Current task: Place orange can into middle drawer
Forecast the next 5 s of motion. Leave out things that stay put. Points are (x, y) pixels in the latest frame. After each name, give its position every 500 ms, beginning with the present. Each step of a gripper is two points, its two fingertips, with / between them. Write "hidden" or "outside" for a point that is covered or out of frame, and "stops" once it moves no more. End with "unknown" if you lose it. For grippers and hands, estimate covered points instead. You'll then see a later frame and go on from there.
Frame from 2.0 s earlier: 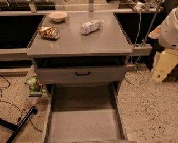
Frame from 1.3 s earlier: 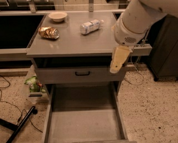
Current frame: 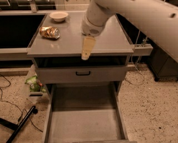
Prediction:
robot gripper: (85, 59)/(87, 24) (73, 50)/(75, 20) (64, 44)/(66, 17) (63, 45)/(65, 17) (55, 50)/(57, 22) (47, 53)/(48, 25) (45, 52)/(46, 24) (45, 52)/(47, 24) (44, 51)/(47, 24) (44, 50)/(47, 23) (43, 52)/(48, 24)

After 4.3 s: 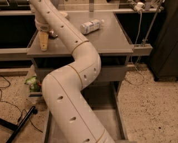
orange can: (48, 32) (47, 33) (48, 32) (48, 32) (48, 32) (48, 32) (48, 32) (48, 32) (48, 33) (50, 33) (55, 34)
robot gripper: (44, 50)/(47, 23) (44, 51)/(47, 24) (44, 51)/(47, 23) (44, 49)/(47, 23) (45, 49)/(47, 22) (45, 49)/(48, 22) (46, 51)/(49, 23) (46, 48)/(49, 26) (47, 42)/(48, 30) (47, 41)/(48, 32) (48, 40)/(48, 34)

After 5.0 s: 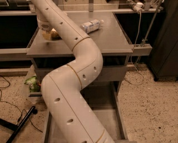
orange can: (55, 34) (68, 36) (70, 40) (69, 38) (70, 39) stops
robot gripper: (48, 40)/(48, 34) (50, 39)/(51, 35) (49, 40)/(50, 36) (49, 41)/(50, 34) (48, 45)/(51, 29) (49, 49)/(52, 22) (54, 47)/(56, 20) (59, 44)/(61, 18) (62, 45)/(64, 18) (65, 50)/(67, 22) (67, 52)/(69, 26)

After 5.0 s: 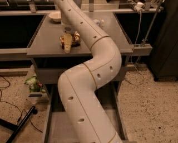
orange can: (70, 39) (70, 39) (70, 40) (71, 39) (68, 37) (66, 37) (65, 34) (63, 31) (66, 27) (71, 22) (68, 18)
robot gripper: (67, 52)/(69, 26) (66, 51)/(69, 26) (66, 50)/(68, 26) (67, 47)/(68, 31) (63, 44)/(66, 33) (61, 43)/(64, 32) (60, 41)/(63, 30) (57, 38)/(60, 27) (60, 34)/(63, 23) (64, 29)/(68, 18) (60, 25)/(66, 13)

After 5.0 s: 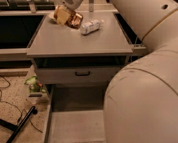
orange can: (68, 18) (69, 19) (72, 22) (74, 28) (74, 51) (76, 73) (77, 81) (81, 93) (83, 100) (83, 104) (84, 106)
robot gripper: (60, 25)/(66, 13) (61, 26)/(67, 15) (63, 28)/(69, 17) (62, 33)/(70, 22) (64, 55)/(70, 46) (67, 77)/(73, 69) (68, 84)/(74, 77) (72, 96)/(78, 90) (74, 103)/(80, 97) (75, 107)/(80, 101) (76, 109)/(81, 103)

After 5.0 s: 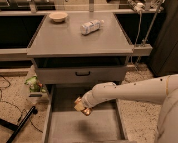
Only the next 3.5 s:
orange can: (84, 106) (85, 109) (85, 111) (84, 113) (82, 115) (82, 115) (82, 115) (75, 118)
robot gripper: (76, 109)/(81, 103) (77, 110)/(82, 105) (78, 113)/(82, 107) (78, 115)/(81, 109) (76, 117)/(80, 111) (76, 117)/(80, 111) (75, 117)/(80, 111) (72, 122)/(85, 106)

